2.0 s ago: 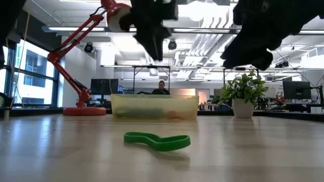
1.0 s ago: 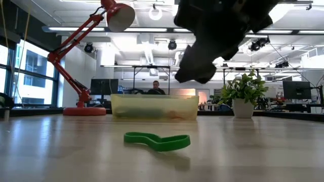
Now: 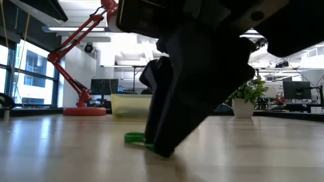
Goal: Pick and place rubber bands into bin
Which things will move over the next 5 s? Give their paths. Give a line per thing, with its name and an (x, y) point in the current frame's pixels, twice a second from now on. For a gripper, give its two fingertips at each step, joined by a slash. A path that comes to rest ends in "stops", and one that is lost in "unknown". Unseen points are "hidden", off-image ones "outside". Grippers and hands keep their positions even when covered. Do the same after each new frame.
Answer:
green rubber band: (157, 141) (172, 136) (176, 131) (162, 103) (157, 69) (152, 75) (144, 86) (146, 92) (148, 94) hidden hidden
robot's left gripper: (66, 20)/(61, 18) (67, 19)/(61, 18) (68, 19)/(62, 18) (68, 19)/(63, 18) (72, 16)/(68, 14) (73, 15)/(69, 14) (74, 14)/(71, 13) (75, 13)/(72, 12) (75, 13)/(72, 12) (79, 0)/(74, 0) outside
robot's right gripper: (163, 146)/(152, 143) (218, 164)/(197, 159) (203, 162)/(201, 161) (171, 92)/(171, 92) (151, 62)/(151, 62) (146, 66)/(146, 66) (140, 77)/(140, 77) (137, 83)/(138, 83) (133, 79)/(138, 83) (132, 53)/(136, 62) (162, 15)/(164, 21)

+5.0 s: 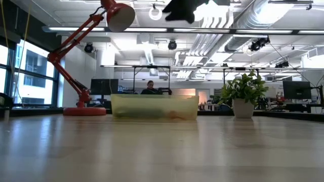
robot's left gripper: outside (110, 27)/(109, 27) (85, 37)/(85, 37) (77, 43)/(77, 43) (75, 53)/(75, 53) (86, 45)/(85, 44) (85, 45)/(82, 44) (86, 47)/(82, 46) (86, 46)/(82, 46) (84, 45)/(79, 46) (82, 46)/(77, 44)
robot's right gripper: (162, 15)/(164, 21) (208, 6)/(208, 15) (232, 22)/(231, 32) (246, 25)/(243, 37) (251, 38)/(248, 49) (252, 37)/(250, 49) (257, 38)/(252, 51) (262, 37)/(254, 49) (262, 42)/(252, 51) (258, 47)/(250, 54) (258, 46)/(250, 54)

